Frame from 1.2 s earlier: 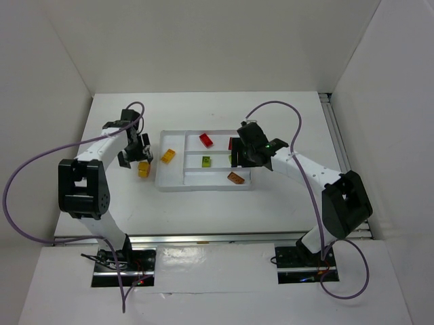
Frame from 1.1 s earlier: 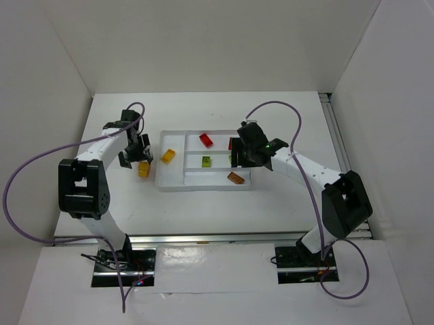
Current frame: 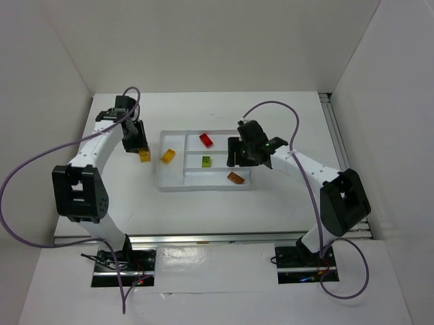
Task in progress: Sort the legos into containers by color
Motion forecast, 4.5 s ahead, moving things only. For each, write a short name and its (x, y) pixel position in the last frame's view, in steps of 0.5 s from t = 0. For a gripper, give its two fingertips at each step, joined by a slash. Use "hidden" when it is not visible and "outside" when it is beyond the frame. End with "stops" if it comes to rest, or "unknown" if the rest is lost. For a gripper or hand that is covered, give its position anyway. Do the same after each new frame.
small yellow square brick: (144, 151) (173, 115) (182, 116) (181, 116) (176, 119) (167, 142) (168, 176) stops
rounded yellow brick with orange pattern: (145, 156) (181, 115) (191, 117) (192, 118) (195, 121) (202, 122) (191, 125) (177, 133) (173, 142) (173, 142)
robot's left gripper: (139, 152)/(146, 150) (170, 114)/(174, 114) (180, 113)/(181, 114) (180, 116)/(181, 117) (171, 113)/(172, 113) (165, 149)/(170, 147) (160, 174)/(177, 169) (144, 150)/(164, 145) (139, 151)/(160, 145) (137, 144)/(158, 138)
robot's right gripper: (229, 163)/(243, 163) (213, 124)/(223, 122) (200, 116)/(206, 109) (190, 120)/(191, 117) (196, 123)/(197, 122) (204, 122)/(209, 122) (189, 129)/(195, 129) (171, 134)/(181, 133) (197, 128)/(218, 126) (288, 144)/(308, 151)

